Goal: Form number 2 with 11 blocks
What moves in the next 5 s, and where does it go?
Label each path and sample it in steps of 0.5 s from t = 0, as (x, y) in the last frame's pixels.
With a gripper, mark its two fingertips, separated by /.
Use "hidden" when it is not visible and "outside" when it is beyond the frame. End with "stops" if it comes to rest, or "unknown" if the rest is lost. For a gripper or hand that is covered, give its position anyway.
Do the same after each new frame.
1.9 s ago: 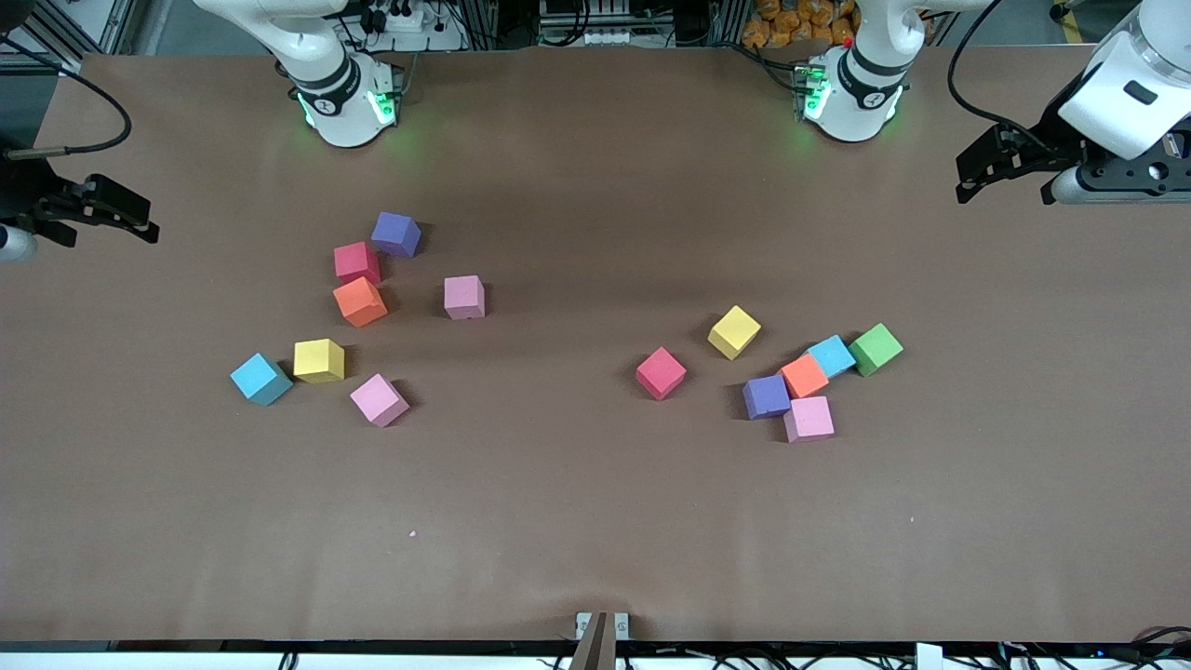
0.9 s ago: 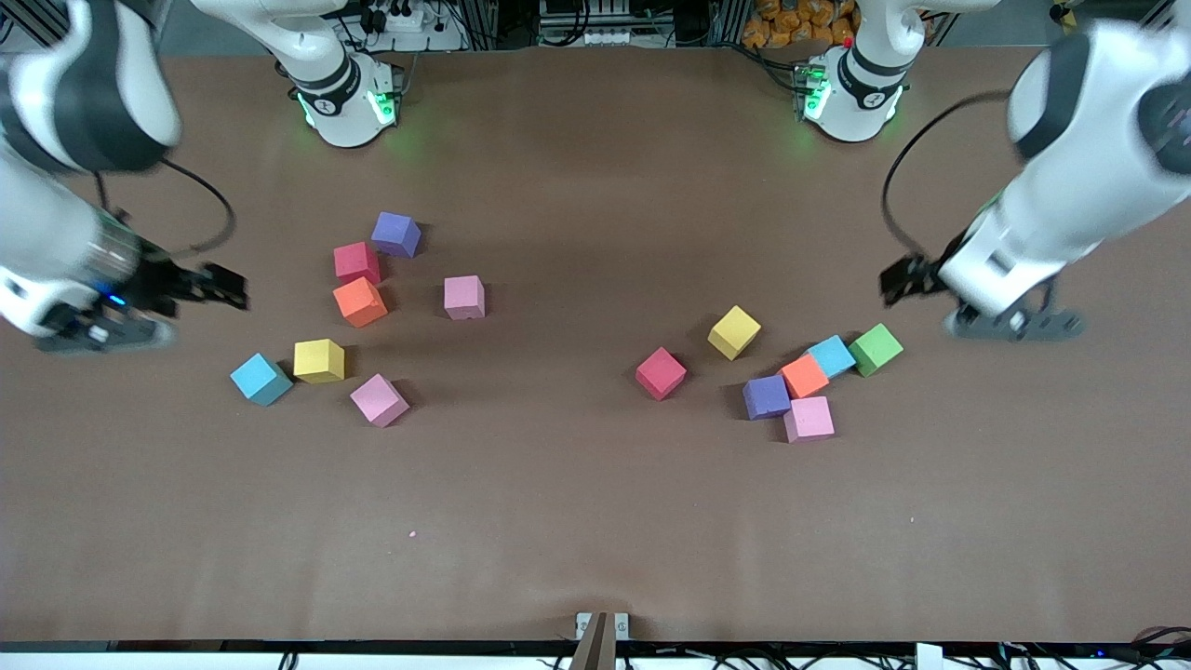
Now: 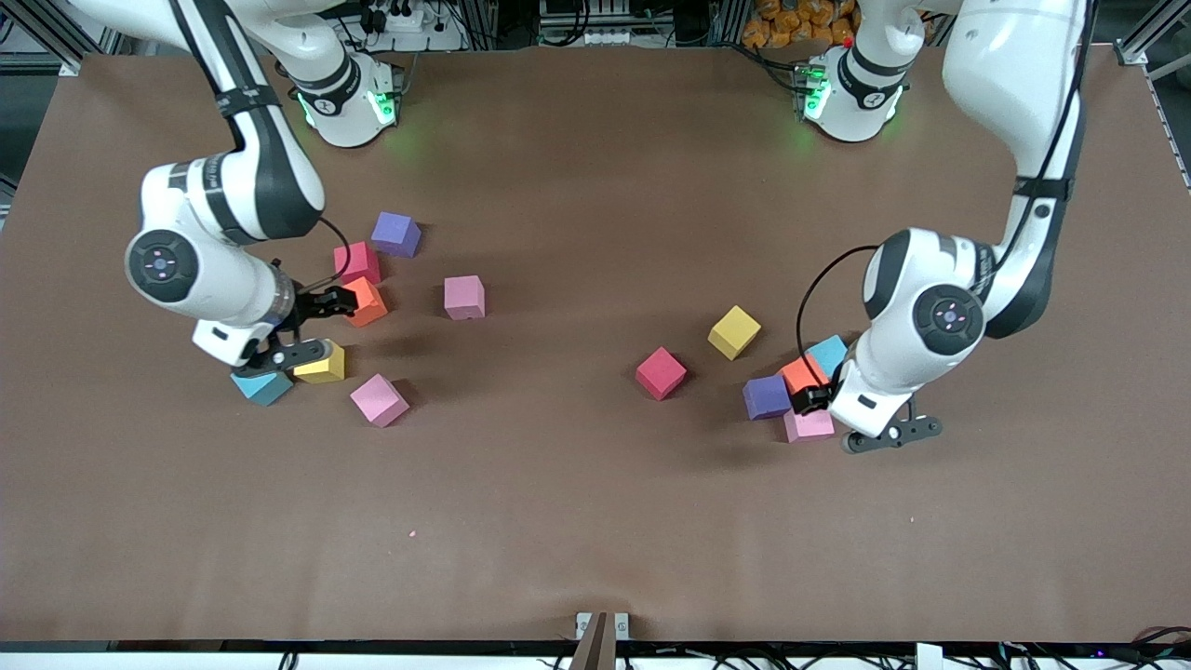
pink block: (808, 419) (808, 419) (808, 419) (808, 419) hidden hidden hidden hidden (592, 188) hidden hidden
orange block: (361, 301) (361, 301) (361, 301) (361, 301) (361, 301) (361, 301) (362, 303) (366, 310) (379, 313) (400, 307) (417, 299)
robot's left gripper: (805, 413)/(858, 401) (799, 434)/(850, 423) (795, 432)/(845, 423) (785, 427)/(833, 419) (786, 424)/(817, 420) (773, 394)/(807, 395) (696, 307)/(729, 304) (608, 219)/(638, 210) (567, 184)/(594, 176) (580, 199)/(606, 194) (581, 192)/(606, 191)
robot's right gripper: (296, 325)/(349, 311) (293, 335)/(337, 310) (298, 344)/(338, 319) (335, 337)/(376, 313) (336, 321)/(376, 297) (340, 316)/(379, 294) (349, 312)/(375, 298) (349, 318)/(374, 303) (363, 330)/(382, 306) (381, 331)/(392, 303) (415, 313)/(421, 284)

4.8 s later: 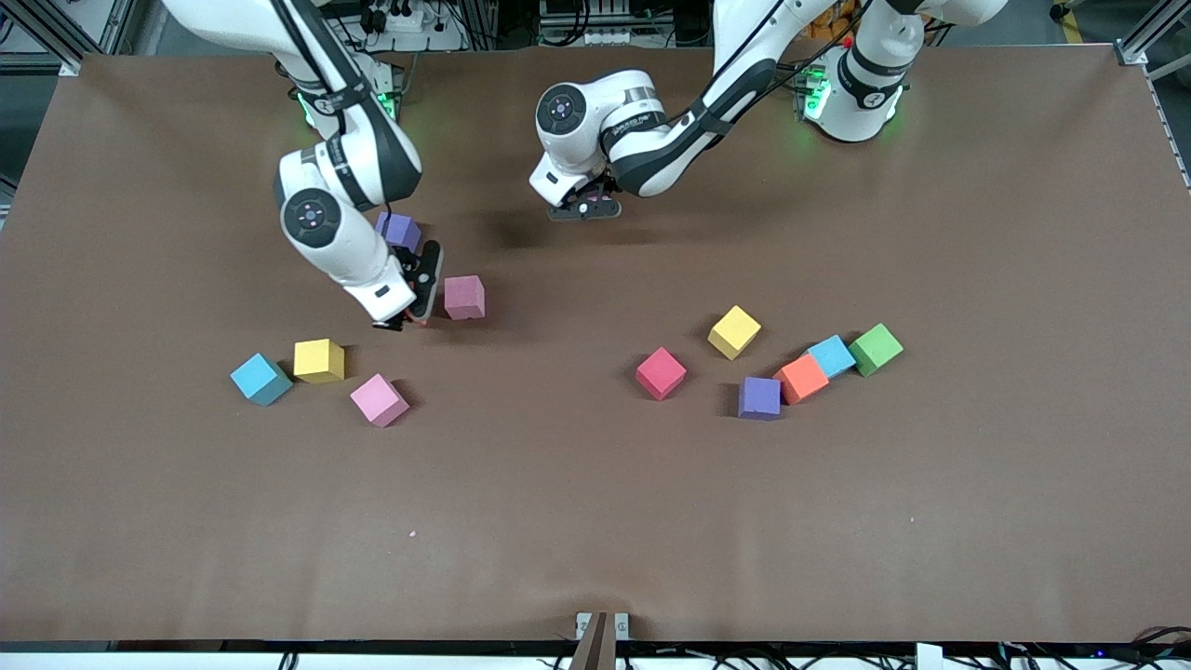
orange block: (413, 303) (423, 292) (433, 281) (444, 269) (460, 254) (490, 236) (531, 216) (556, 206) (562, 209) stops
robot's left gripper: (580, 196)/(606, 194) (584, 194)/(609, 194) (582, 211)/(608, 210) (573, 223)/(618, 220) (602, 258)/(650, 246) (666, 338)/(715, 319) (671, 381)/(717, 360) (650, 390)/(696, 369) (642, 384)/(685, 361) (647, 382)/(680, 363) (667, 370)/(693, 352)
robot's right gripper: (406, 319)/(413, 290) (423, 300)/(428, 271) (429, 289)/(434, 259) (429, 286)/(434, 256) (450, 274)/(454, 244) (499, 239)/(502, 211) (536, 222)/(538, 195) (556, 226)/(559, 201) (562, 230)/(564, 204) stops

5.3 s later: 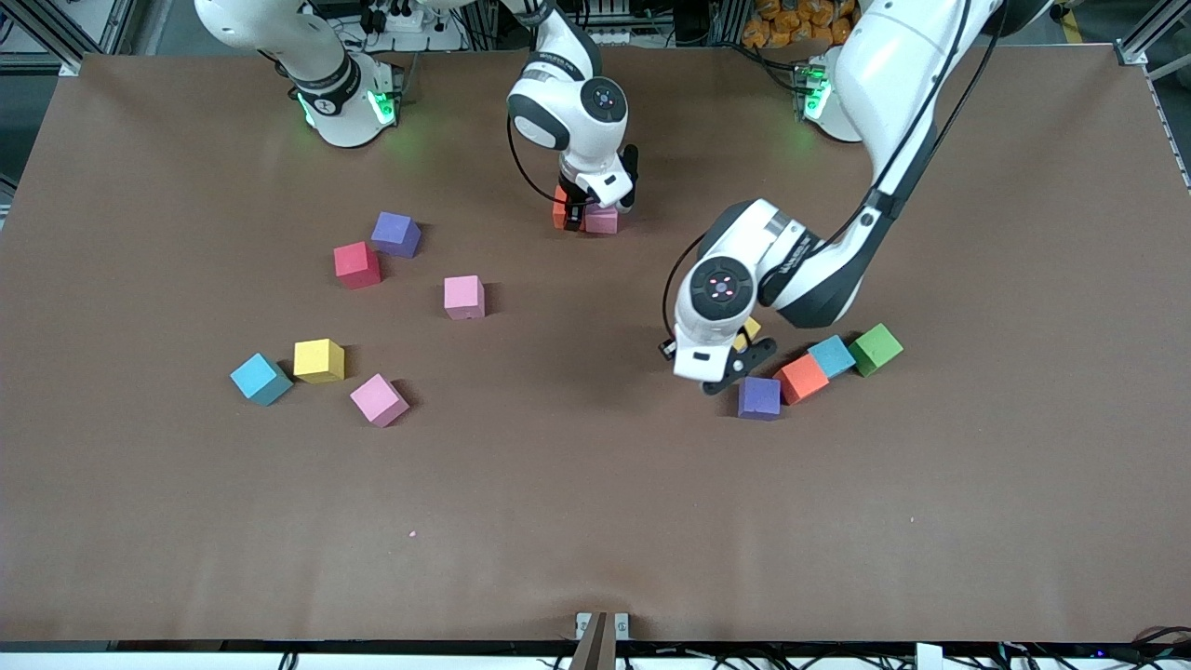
red block: hidden (691, 296) (649, 246) (641, 223) (636, 217) stops
robot's left gripper: (681, 349)/(708, 331) (681, 303)/(702, 281) (644, 257)/(658, 231) (640, 238)/(647, 210) (634, 231)/(637, 203) stops
robot's right gripper: (568, 226)/(571, 198) (562, 223)/(567, 183) (529, 233)/(542, 190) (445, 281)/(474, 241) (377, 312)/(418, 280) (383, 306)/(429, 286) (398, 315)/(445, 303) (418, 312)/(465, 304) (433, 308)/(478, 301) (438, 307)/(483, 300) (451, 306)/(479, 302)

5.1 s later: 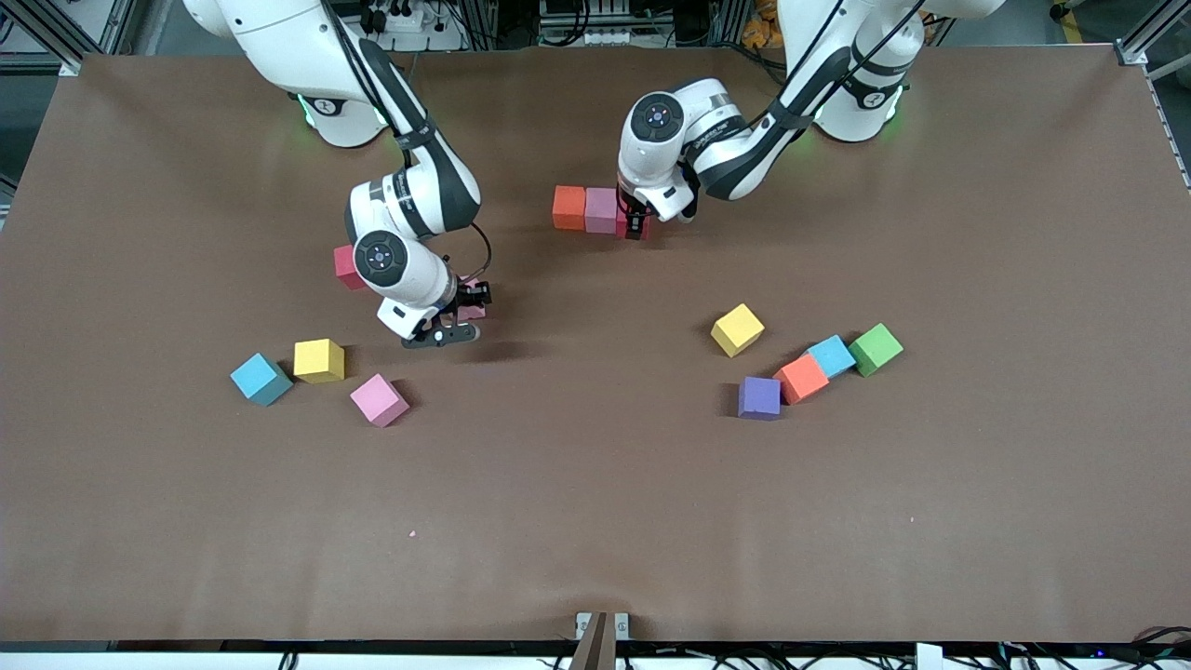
pink block: (465, 298) (490, 294) (518, 290) (575, 284) (602, 270) (624, 252) (628, 256) (631, 253) (634, 247) stops
robot's left gripper: (631, 231)/(633, 200) (632, 234)/(636, 191) (656, 260)/(667, 215) (711, 330)/(735, 288) (719, 346)/(751, 310) (715, 343)/(751, 311) (723, 345)/(759, 317) (727, 343)/(752, 325) (729, 353)/(755, 336) (713, 349)/(743, 334) (709, 342)/(739, 329)
robot's right gripper: (451, 307)/(479, 303) (460, 309)/(488, 304) (504, 297)/(532, 292) (560, 289)/(589, 288) (587, 265)/(616, 265) (600, 256)/(628, 256) (610, 264)/(639, 264) (614, 260)/(642, 261) (616, 253)/(644, 253) stops

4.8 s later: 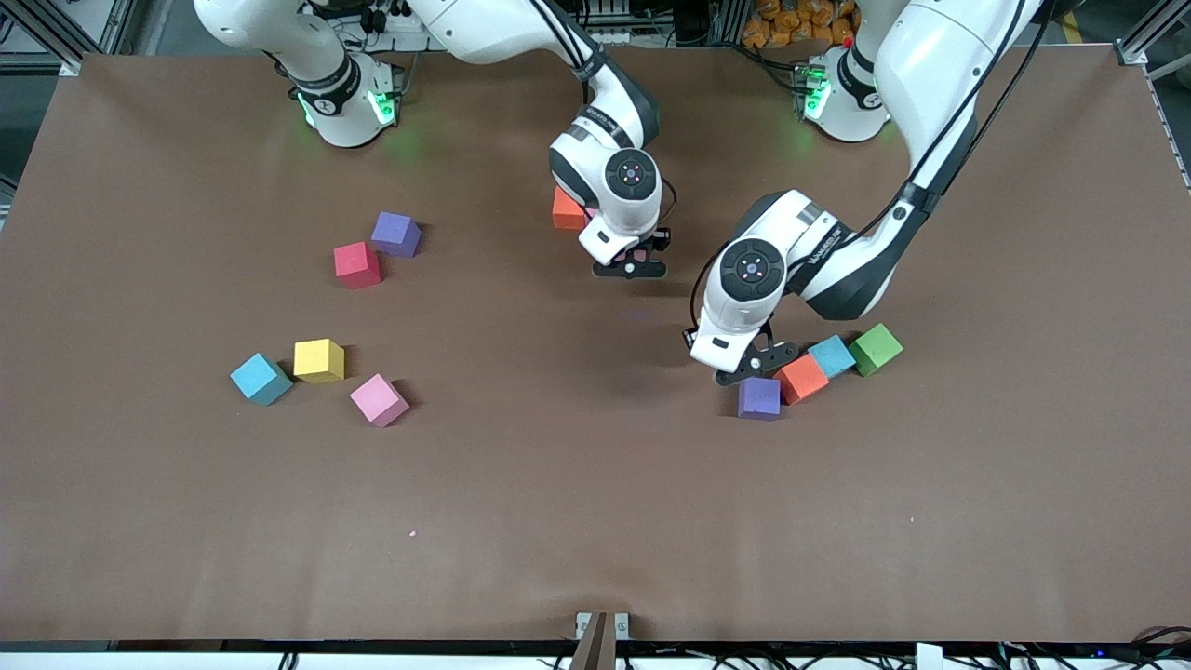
yellow block: hidden hidden hidden (683, 294) (666, 286) (643, 280) (635, 278) stops
robot's left gripper: (707, 345)/(736, 332) (709, 337)/(739, 325) (699, 330)/(729, 319) (675, 313)/(706, 304) (653, 297)/(683, 293) (627, 290)/(656, 289) (623, 287)/(652, 289) (620, 283)/(650, 285) stops
robot's right gripper: (616, 251)/(644, 251) (607, 248)/(652, 248) (600, 250)/(646, 252) (551, 276)/(599, 280) (405, 333)/(458, 337) (263, 375)/(316, 374) (243, 380)/(295, 373) (294, 377)/(343, 365) (291, 371)/(339, 360) stops

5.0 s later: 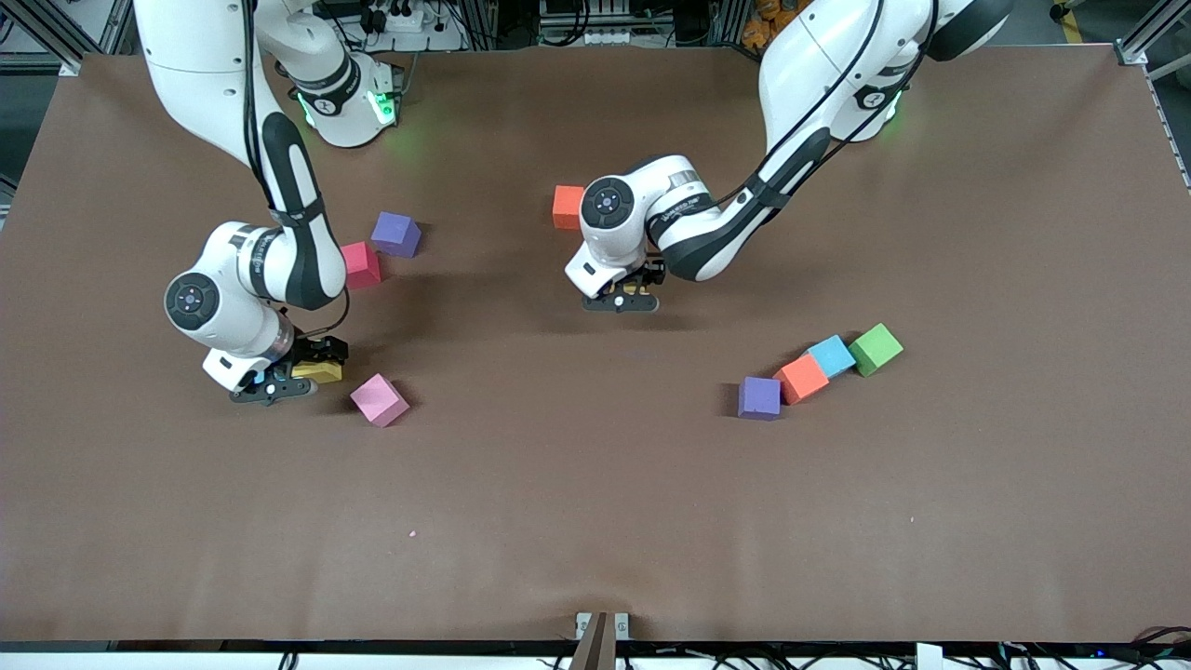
yellow block: (316, 361) (318, 359) (326, 357) (357, 350) (387, 344) (440, 329) (510, 310) (563, 279) (580, 264) (586, 266) (591, 270)
robot's left gripper: (613, 285)/(642, 285) (612, 277)/(641, 277) (606, 274)/(650, 274) (604, 277)/(651, 276) (626, 300)/(677, 296) (668, 329)/(721, 327) (695, 345)/(749, 349) (726, 357)/(779, 369) (756, 360)/(804, 386) (769, 354)/(810, 388) (793, 350)/(831, 387)
robot's right gripper: (292, 366)/(340, 360) (297, 366)/(344, 359) (304, 365)/(341, 359) (315, 363)/(343, 358) (357, 356)/(384, 348) (427, 338)/(452, 323) (496, 324)/(516, 303) (559, 289)/(569, 264) (579, 273)/(583, 248) (586, 281)/(590, 256) (589, 284)/(592, 260)

